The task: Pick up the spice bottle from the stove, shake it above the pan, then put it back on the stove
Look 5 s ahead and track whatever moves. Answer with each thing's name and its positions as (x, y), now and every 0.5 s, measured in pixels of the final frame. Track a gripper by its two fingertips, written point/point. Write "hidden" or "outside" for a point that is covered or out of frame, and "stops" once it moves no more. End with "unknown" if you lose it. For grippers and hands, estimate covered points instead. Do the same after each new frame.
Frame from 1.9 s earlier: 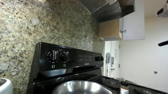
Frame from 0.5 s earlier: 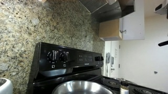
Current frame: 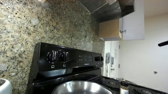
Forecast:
gripper: outside outside outside outside outside outside (132, 6)/outside (127, 23)/(122, 19) (128, 35)/(123, 34) (129, 37)/(124, 37) (128, 39)/(123, 39)

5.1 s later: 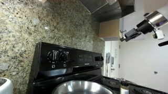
gripper: (126, 41)/(121, 41) (124, 50)/(119, 50) (135, 61)/(132, 63) (137, 62)/(133, 65) (137, 64)/(134, 66) (137, 70)/(136, 74) (131, 79)/(132, 84) (127, 83)/(127, 88) (127, 83)/(127, 89) (134, 87)/(136, 93) (136, 84)/(139, 91)

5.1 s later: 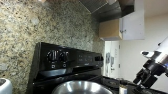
gripper: (135, 83)/(138, 90) (131, 84)/(133, 90) (127, 80)/(128, 85) (122, 79)/(122, 84) (120, 78)/(119, 83) (120, 78)/(119, 83) (121, 77)/(120, 81) (127, 83)/(126, 88) (127, 88)/(126, 93) (122, 87)/(122, 93) (118, 88)/(118, 92)

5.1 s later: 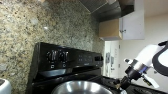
spice bottle with black cap: (120, 87) (117, 85) (114, 70) (111, 55) (109, 44) (109, 42) (109, 35) (104, 34) (101, 38) (102, 39) (102, 41)
gripper: (118, 89)/(118, 92) (116, 86)/(115, 89) (109, 64)/(108, 65) (108, 45)/(107, 45) (108, 46)/(106, 46) (108, 46)/(107, 46) (109, 35)/(107, 35) (103, 34)/(101, 35) (99, 43)/(98, 44) (102, 48)/(100, 49) (102, 39)/(101, 41)

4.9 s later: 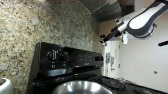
spice bottle with black cap: (103, 40) (99, 43) (94, 45) (92, 40) (90, 34) (88, 29) (86, 37) (89, 40) (89, 38) (86, 37) (84, 36)
gripper: (102, 41)/(101, 43) (99, 41)/(97, 42) (92, 45)/(91, 47) (92, 46)/(91, 49) (93, 33)/(92, 35) (87, 29)/(86, 31) (83, 39)/(81, 41) (88, 43)/(86, 45) (89, 35)/(87, 37) (83, 36)/(82, 37) (82, 37)/(81, 39)

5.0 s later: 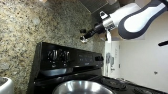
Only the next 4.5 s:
spice bottle with black cap: (84, 36) (85, 40) (86, 45) (89, 51) (91, 55) (92, 58) (94, 61) (95, 63) (96, 63) (97, 60)
gripper: (82, 37)/(81, 39) (83, 40)/(82, 42) (85, 46)/(84, 48) (86, 51)/(86, 54) (90, 58)/(89, 61) (87, 64)/(88, 68) (90, 63)/(91, 66) (93, 62)/(94, 65) (92, 65)/(94, 70) (95, 60)/(96, 64)

